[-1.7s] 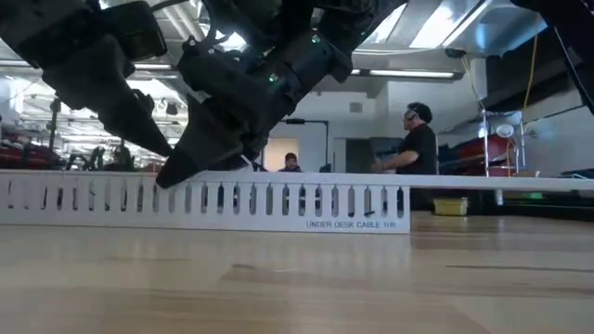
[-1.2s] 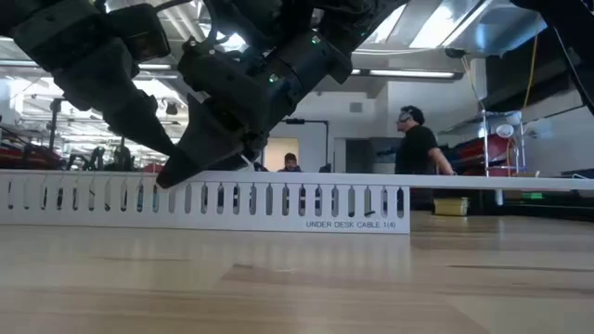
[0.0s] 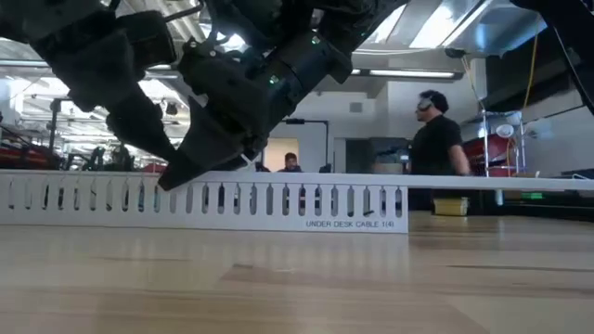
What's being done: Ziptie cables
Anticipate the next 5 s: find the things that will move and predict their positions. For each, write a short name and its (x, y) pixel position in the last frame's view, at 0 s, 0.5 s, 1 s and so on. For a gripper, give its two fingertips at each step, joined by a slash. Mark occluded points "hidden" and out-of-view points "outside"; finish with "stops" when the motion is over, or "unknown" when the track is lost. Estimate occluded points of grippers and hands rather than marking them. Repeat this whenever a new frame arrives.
white slotted cable duct: (203, 202) (206, 202) (209, 199) (208, 199) (207, 201) (207, 201) (207, 201) (205, 201) (203, 201) (199, 200) (190, 198)
long white duct cover: (381, 179) (384, 180) (387, 177) (387, 179) (385, 181) (384, 181) (383, 181) (374, 180) (360, 179) (346, 178) (329, 177)
left gripper: (179, 164)/(176, 166) (151, 169)/(152, 171) (142, 170)/(159, 175) (148, 176)/(172, 179) (155, 183)/(174, 182) (161, 188)/(174, 184) (167, 194)/(174, 187) (166, 196)/(171, 189) (161, 196)/(165, 189) (153, 195)/(156, 189) (128, 192)/(134, 186)
right gripper: (162, 189)/(175, 186) (187, 207)/(202, 197) (203, 218)/(217, 205) (204, 220)/(218, 206) (206, 209)/(221, 198) (213, 193)/(226, 186) (220, 176)/(232, 173) (229, 175)/(240, 172) (241, 184)/(249, 180) (245, 191)/(253, 185) (225, 188)/(235, 183)

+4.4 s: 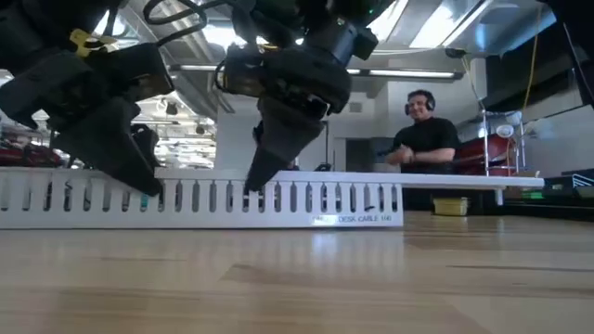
white slotted cable duct: (200, 200) (192, 199) (184, 197) (184, 198) (184, 199) (185, 200) (182, 200) stops
long white duct cover: (349, 178) (333, 177) (316, 176) (317, 177) (318, 178) (319, 179) (304, 178) (293, 176) stops
left gripper: (158, 196)/(161, 189) (133, 193)/(139, 187) (108, 190)/(117, 185) (108, 189)/(119, 184) (109, 188)/(121, 183) (110, 187)/(123, 183) (97, 188)/(111, 183) (87, 186)/(101, 181) (85, 175)/(100, 175) (61, 162)/(87, 174) (72, 185)/(93, 182)
right gripper: (250, 191)/(257, 186) (229, 188)/(239, 184) (208, 186)/(221, 182) (209, 187)/(222, 183) (211, 189)/(223, 184) (213, 191)/(225, 186) (196, 190)/(209, 185) (182, 188)/(196, 184) stops

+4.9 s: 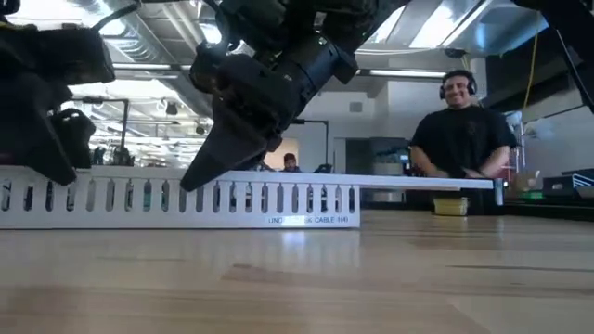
white slotted cable duct: (177, 200) (176, 200) (174, 199) (173, 199) (173, 200) (174, 201) (178, 201) (181, 201) (189, 201) (198, 201) (206, 201)
long white duct cover: (291, 178) (282, 178) (273, 178) (264, 177) (266, 179) (270, 180) (277, 180) (284, 179) (303, 180) (330, 180) (352, 181)
left gripper: (71, 185)/(92, 182) (77, 186)/(95, 182) (84, 186)/(99, 183) (91, 187)/(102, 184) (150, 163)/(151, 162) (171, 150)/(167, 151) (137, 155)/(135, 155) (104, 160)/(104, 159) (99, 165)/(105, 164) (113, 170)/(127, 170) (124, 177)/(146, 177)
right gripper: (184, 190)/(199, 186) (168, 186)/(183, 182) (152, 182)/(168, 179) (136, 178)/(153, 176) (208, 204)/(219, 195) (254, 218)/(260, 205) (260, 214)/(265, 202) (267, 210)/(271, 199) (270, 211)/(274, 199) (272, 214)/(277, 201) (271, 215)/(278, 203)

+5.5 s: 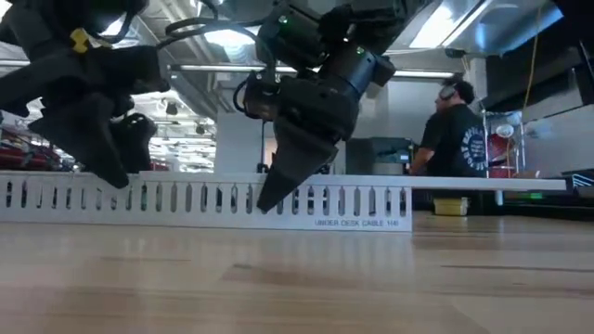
white slotted cable duct: (206, 201) (206, 201) (205, 201) (199, 199) (191, 197) (185, 196) (189, 200) stops
long white duct cover: (353, 181) (351, 181) (344, 180) (327, 177) (307, 176) (294, 175) (308, 180) stops
left gripper: (124, 188)/(147, 186) (131, 191)/(146, 186) (130, 191)/(144, 186) (126, 192)/(140, 187) (121, 193)/(136, 188) (125, 187)/(138, 181) (163, 149)/(165, 147) (126, 177)/(139, 171) (106, 196)/(122, 188) (110, 197)/(122, 189) (113, 197)/(122, 189)
right gripper: (262, 212)/(270, 200) (250, 204)/(261, 195) (249, 202)/(260, 194) (241, 200)/(252, 192) (220, 197)/(233, 189) (215, 191)/(228, 185) (272, 179)/(280, 175) (258, 158)/(262, 169) (248, 157)/(249, 171) (255, 169)/(259, 176) (259, 176)/(265, 178)

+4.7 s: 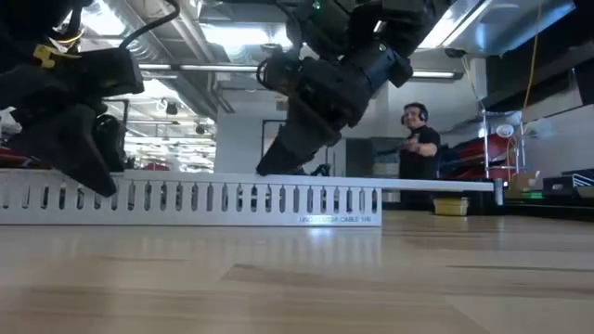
white slotted cable duct: (190, 200) (190, 200) (190, 200) (190, 200) (188, 193) (186, 186) (185, 191) (185, 201) stops
long white duct cover: (306, 181) (306, 181) (307, 181) (307, 181) (286, 173) (265, 165) (255, 170) (252, 180) stops
left gripper: (112, 197)/(122, 189) (113, 197)/(122, 189) (112, 197)/(122, 189) (111, 197)/(122, 189) (116, 191)/(124, 184) (121, 186)/(126, 178) (137, 164)/(139, 159) (137, 137)/(139, 135) (111, 145)/(113, 143) (90, 151)/(100, 152) (49, 147)/(79, 158)
right gripper: (259, 174)/(265, 177) (260, 176)/(265, 178) (260, 182)/(267, 181) (261, 188)/(269, 184) (220, 176)/(231, 174) (179, 164)/(193, 165) (193, 140)/(201, 150) (228, 117)/(229, 139) (207, 107)/(213, 131) (206, 116)/(213, 140) (208, 141)/(213, 161)

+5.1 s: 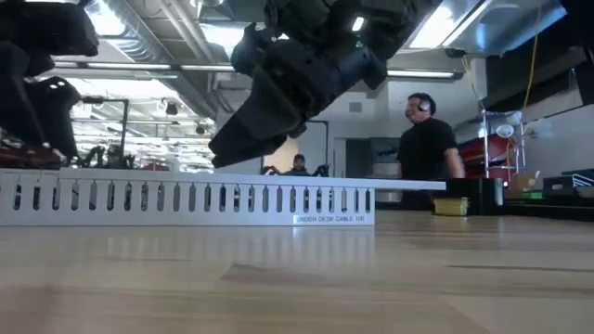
long white duct cover: (252, 180) (252, 180) (252, 180) (252, 180) (250, 179) (243, 177) (227, 174) (233, 174) (250, 178) (261, 181) (261, 181)
left gripper: (41, 146)/(75, 159) (45, 166)/(78, 175) (45, 188)/(71, 186) (45, 191)/(67, 187) (45, 191)/(66, 187) (40, 192)/(60, 187) (39, 193)/(59, 187) (71, 186)/(85, 184) (132, 170)/(132, 177) (153, 161)/(149, 173) (114, 163)/(122, 173)
right gripper: (209, 147)/(213, 165) (208, 147)/(213, 165) (208, 153)/(216, 167) (209, 165)/(219, 172) (209, 178)/(221, 179) (197, 185)/(210, 181) (159, 182)/(175, 178) (169, 179)/(184, 177) (220, 175)/(230, 177) (249, 169)/(255, 173) (244, 157)/(248, 165)

